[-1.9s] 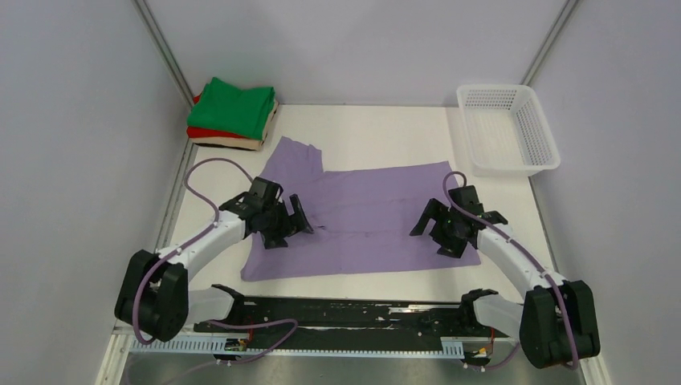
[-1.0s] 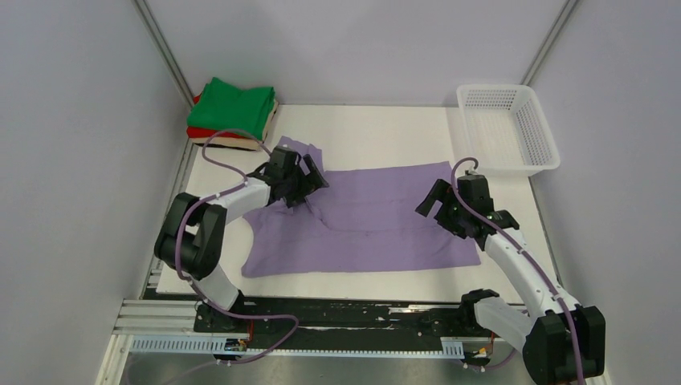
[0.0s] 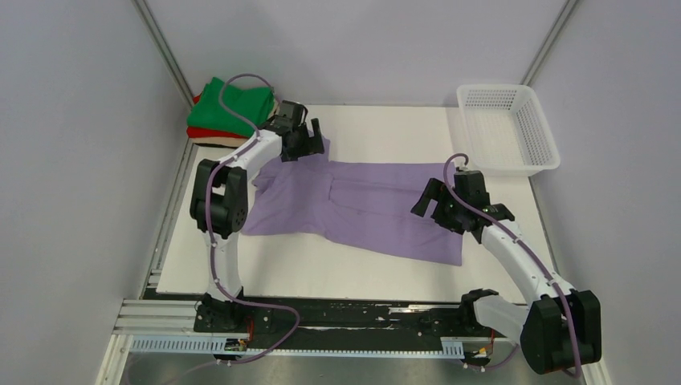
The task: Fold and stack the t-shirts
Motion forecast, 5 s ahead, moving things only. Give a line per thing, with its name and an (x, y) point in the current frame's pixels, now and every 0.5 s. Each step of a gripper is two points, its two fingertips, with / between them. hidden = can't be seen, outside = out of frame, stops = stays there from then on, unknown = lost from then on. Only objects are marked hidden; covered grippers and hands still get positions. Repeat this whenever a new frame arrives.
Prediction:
purple t-shirt: (350, 204) (350, 202) (352, 216) (350, 225) (350, 227) stops
robot's left gripper: (298, 159)/(323, 152) (293, 196)/(317, 189) (287, 240)/(312, 232) (282, 256)/(308, 245) (276, 163)/(303, 153) (287, 141)/(306, 137) (289, 151)/(305, 149) (296, 154)/(296, 154) (292, 154)/(292, 154) (296, 169)/(296, 169) (292, 170)/(292, 170)
robot's right gripper: (413, 210)/(440, 223) (409, 219)/(435, 234) (420, 231)/(443, 251) (429, 240)/(453, 263) (424, 196)/(449, 213) (421, 192)/(447, 207) (422, 191)/(448, 207) (425, 189)/(451, 205) (427, 162)/(450, 174) (433, 171)/(448, 179) (443, 181)/(443, 182)

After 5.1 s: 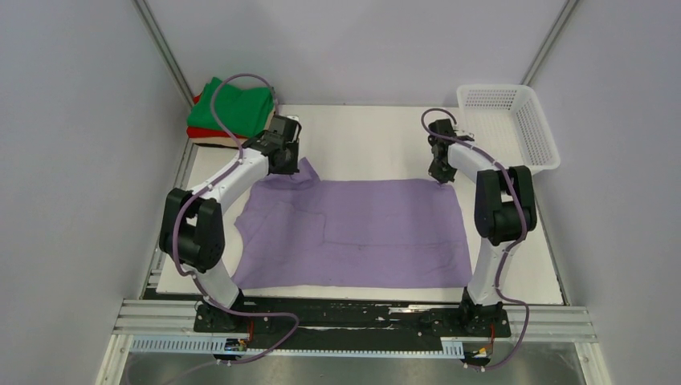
purple t-shirt: (351, 232) (351, 233) (353, 238) (353, 247) (353, 249) (354, 249) (354, 249) (354, 249) (355, 248) (358, 239) (361, 231)
robot's left gripper: (291, 171)/(291, 171) (287, 176)/(287, 176) (282, 193)/(282, 193) (266, 216)/(266, 216) (268, 239)/(269, 239) (268, 247)/(299, 248) (287, 237)/(316, 236) (298, 250)/(327, 250) (316, 262)/(344, 264) (292, 240)/(320, 234) (284, 225)/(304, 206)
robot's right gripper: (442, 180)/(443, 181) (439, 182)/(440, 182) (450, 203)/(451, 203) (461, 218)/(462, 218) (461, 227)/(462, 228) (452, 225)/(483, 240) (447, 212)/(478, 229) (446, 215)/(476, 233) (445, 217)/(475, 234) (423, 206)/(451, 222) (408, 215)/(434, 228)

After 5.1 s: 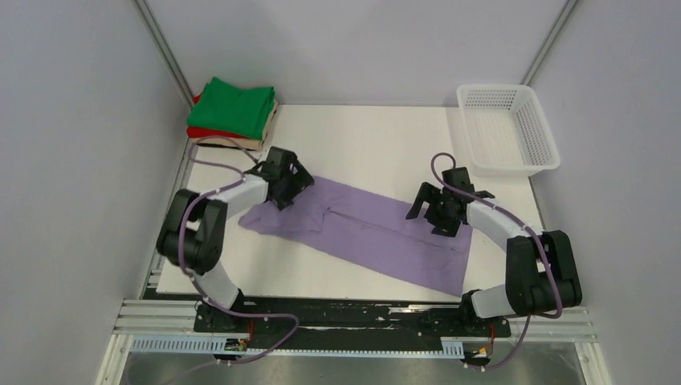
purple t-shirt: (362, 229) (374, 206) (381, 194) (380, 193) (380, 192) (380, 192) (378, 195) (374, 200) (373, 192) (372, 177) (372, 171)
robot's left gripper: (291, 201)/(311, 183) (354, 131)/(367, 116) (377, 126)/(387, 114) (370, 114)/(387, 107) (337, 251)/(362, 256) (348, 280)/(362, 281) (352, 279)/(352, 279) (338, 289)/(338, 289) (350, 244)/(350, 244) (351, 197)/(351, 197) (345, 176)/(345, 176)
robot's right gripper: (407, 218)/(433, 231) (372, 250)/(398, 253) (358, 246)/(384, 246) (401, 224)/(430, 236) (417, 246)/(438, 262) (423, 257)/(437, 269) (422, 267)/(426, 270) (406, 285)/(407, 285) (401, 251)/(401, 251) (404, 208)/(405, 209) (406, 186)/(407, 186)

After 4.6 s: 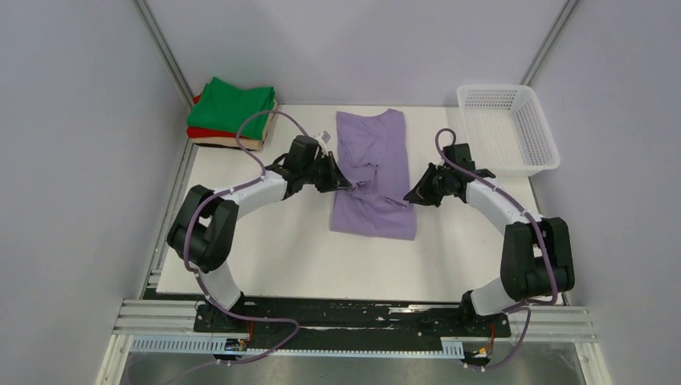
robot's left gripper: (350, 185)/(350, 185) (344, 175)/(344, 175) (333, 166)/(353, 159) (321, 203)/(344, 198) (329, 220)/(343, 217) (342, 220)/(342, 220) (331, 238)/(331, 238) (322, 185)/(322, 185) (325, 143)/(325, 143) (328, 133)/(328, 132) (317, 135)/(334, 122)
robot's right gripper: (405, 198)/(406, 199) (407, 182)/(408, 183) (404, 159)/(424, 176) (406, 203)/(428, 219) (407, 218)/(417, 225) (407, 224)/(408, 225) (407, 240)/(408, 240) (404, 180)/(404, 181) (406, 148)/(407, 148) (401, 136)/(401, 137) (404, 127)/(420, 143)

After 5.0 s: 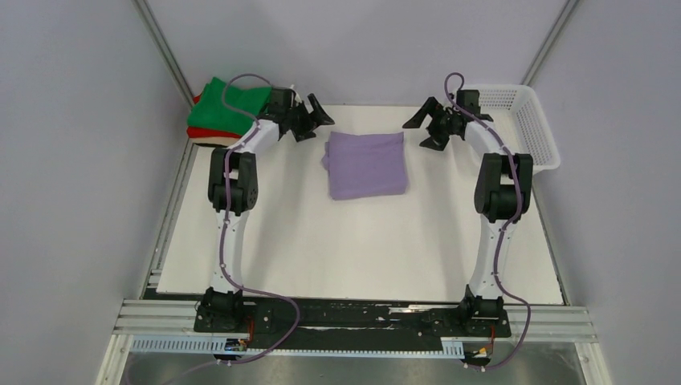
purple t-shirt: (366, 165) (364, 168) (360, 183) (359, 210) (361, 213) (362, 213) (362, 214) (363, 214) (364, 215) (368, 215) (371, 215)
robot's left gripper: (318, 135)/(335, 123) (340, 137)/(358, 126) (334, 154)/(352, 144) (325, 177)/(349, 171) (328, 220)/(350, 213) (325, 217)/(347, 211) (311, 205)/(337, 199) (320, 212)/(347, 207) (324, 212)/(350, 210) (345, 213)/(346, 213) (347, 212)/(347, 212)
robot's right gripper: (404, 127)/(420, 143) (378, 117)/(391, 132) (375, 140)/(390, 156) (373, 166)/(393, 178) (373, 220)/(390, 237) (377, 220)/(396, 236) (398, 198)/(421, 208) (412, 203)/(438, 213) stops

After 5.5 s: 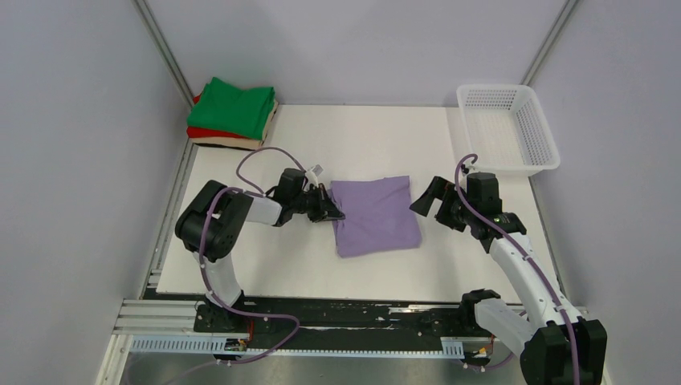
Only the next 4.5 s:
purple t-shirt: (375, 216) (371, 215) (371, 215) (372, 215) (359, 208) (298, 151) (261, 113) (249, 99) (240, 99) (234, 103)
robot's left gripper: (343, 216)/(343, 216) (330, 212)/(348, 208) (321, 209)/(346, 205) (338, 209)/(348, 210) (334, 194)/(334, 194) (281, 136)/(281, 136) (247, 89)/(247, 89) (240, 72)/(240, 72) (223, 74)/(223, 74) (206, 86)/(206, 86)
robot's right gripper: (411, 206)/(437, 217) (412, 205)/(437, 216) (414, 205)/(439, 215) (415, 204)/(441, 214) (420, 201)/(447, 211) (436, 194)/(462, 208) (444, 196)/(470, 213) (448, 197)/(474, 215) (451, 198)/(477, 216) (454, 201)/(481, 220)

